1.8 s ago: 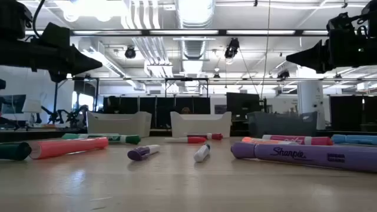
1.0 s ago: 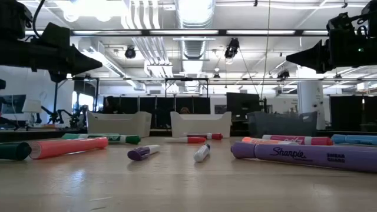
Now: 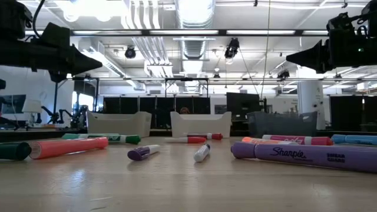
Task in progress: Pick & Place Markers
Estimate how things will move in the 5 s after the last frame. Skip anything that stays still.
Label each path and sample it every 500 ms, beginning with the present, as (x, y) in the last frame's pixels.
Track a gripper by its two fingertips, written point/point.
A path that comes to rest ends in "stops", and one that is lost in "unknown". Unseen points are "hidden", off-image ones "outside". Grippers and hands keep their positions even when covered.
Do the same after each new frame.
robot's left gripper: (102, 70)/(102, 70) (102, 70)/(102, 70) (102, 70)/(102, 70) (102, 67)/(102, 67) (105, 61)/(105, 61) (107, 65)/(107, 65) (107, 63)/(107, 63) (108, 64)/(108, 64) (110, 67)/(110, 67) (111, 67)/(111, 67) (116, 69)/(116, 69)
robot's right gripper: (286, 59)/(286, 59) (286, 52)/(286, 52) (280, 51)/(280, 51) (267, 83)/(267, 83) (270, 111)/(274, 113) (267, 135)/(273, 136) (271, 142)/(272, 142) (258, 108)/(259, 108) (268, 112)/(268, 112) (266, 126)/(268, 125) (259, 108)/(261, 108)

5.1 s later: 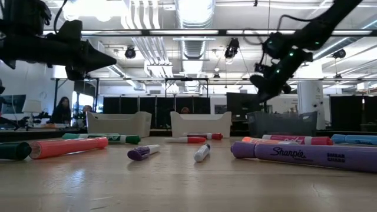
green Expo marker: (110, 139) (110, 139) (110, 139) (110, 139) (110, 139) (116, 123) (122, 91) (122, 101) hidden hidden hidden
robot's left gripper: (118, 69)/(118, 69) (127, 90)/(127, 90) (137, 103)/(139, 101) (127, 130)/(128, 130) (131, 144)/(131, 146) (136, 133)/(136, 134) (143, 77)/(144, 77) (131, 100)/(133, 100) (127, 128)/(129, 129) (127, 126)/(131, 128) (130, 100)/(133, 101)
robot's right gripper: (253, 102)/(254, 102) (250, 79)/(250, 80) (252, 79)/(252, 79) (254, 84)/(254, 84) stops

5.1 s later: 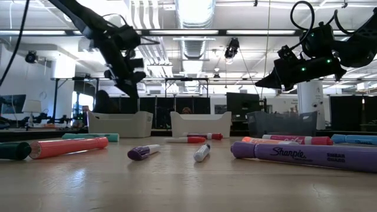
blue highlighter: (356, 140) (356, 140) (356, 140) (356, 140) (356, 140) (356, 140) (356, 139) (297, 101) (214, 87) (195, 121) hidden
robot's left gripper: (135, 97)/(137, 98) (156, 95)/(156, 95) (154, 90)/(154, 90) (155, 90)/(155, 90) (155, 91)/(155, 91) (155, 91)/(155, 91) (155, 92)/(155, 92) stops
robot's right gripper: (255, 85)/(255, 85) (254, 84)/(254, 84) (241, 77)/(241, 77) (262, 97)/(262, 98) (323, 121)/(331, 123) (335, 139)/(343, 139) (335, 139)/(338, 139) (267, 90)/(269, 91) (199, 78)/(200, 78) (188, 117)/(189, 118) (187, 119)/(189, 120)

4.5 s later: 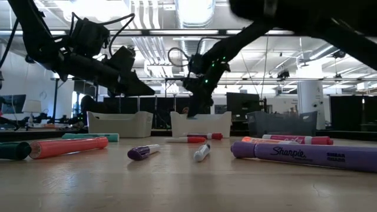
coral red highlighter: (69, 147) (69, 147) (69, 147) (69, 147) (69, 147) (69, 147) (69, 147) (68, 147) (64, 146) (84, 131) (140, 102)
robot's left gripper: (154, 93)/(154, 93) (154, 94)/(154, 94) (152, 99)/(152, 99) (150, 102)/(150, 102) (133, 105)/(133, 105) (103, 120)/(107, 119) (92, 135)/(106, 135) (80, 145)/(94, 148) (88, 148)/(95, 149) (95, 119)/(100, 119) (152, 89)/(156, 88)
robot's right gripper: (188, 117)/(189, 118) (187, 119)/(189, 120) (198, 102)/(198, 102) (221, 75)/(221, 75) (248, 62)/(248, 62) (258, 61)/(258, 61) stops

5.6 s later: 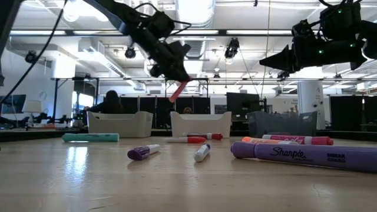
coral red highlighter: (180, 90) (196, 107) (200, 117) hidden hidden hidden hidden hidden hidden hidden hidden
pink Expo marker: (298, 141) (298, 141) (298, 141) (298, 141) (298, 141) (298, 141) (298, 141) (298, 141) (298, 141) (297, 139) (266, 113)
robot's left gripper: (187, 83)/(189, 82) (204, 101)/(206, 101) (204, 117)/(206, 117) (202, 117)/(205, 118) (204, 98)/(205, 98) (187, 76)/(188, 76) (158, 77)/(158, 77) (158, 77)/(158, 77) (158, 78)/(158, 78) (158, 79)/(158, 79) (160, 84)/(162, 80)
robot's right gripper: (259, 63)/(259, 63) (258, 65)/(258, 65) (258, 66)/(258, 66) (258, 66)/(258, 66) (258, 67)/(258, 67) (258, 66)/(258, 66) (268, 94)/(268, 96) (312, 113)/(315, 119) (318, 133)/(321, 137) (324, 148)/(325, 149) (282, 119)/(282, 120)

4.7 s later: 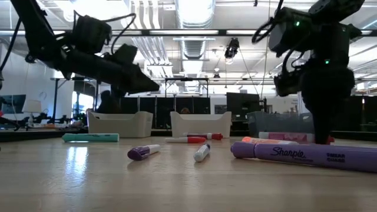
pink Expo marker: (296, 138) (246, 96) (223, 71) (206, 52) (191, 41) (184, 42) (183, 43) hidden hidden hidden hidden
robot's left gripper: (158, 89)/(159, 88) (162, 75)/(164, 70) (166, 61)/(167, 54) (181, 40)/(182, 34) (185, 32)/(186, 25) (186, 27)/(187, 23) (179, 37)/(180, 34) (141, 82)/(143, 82) (132, 114)/(134, 114) (128, 122)/(133, 123) (139, 105)/(141, 105)
robot's right gripper: (320, 141)/(320, 142) (259, 104)/(259, 106) (230, 82)/(230, 84) (209, 61)/(209, 63) (192, 54)/(191, 56) (187, 52)/(186, 55) (194, 67)/(193, 73) (203, 87)/(202, 88) (203, 88)/(202, 88) (204, 90)/(204, 90) (202, 87)/(202, 88)

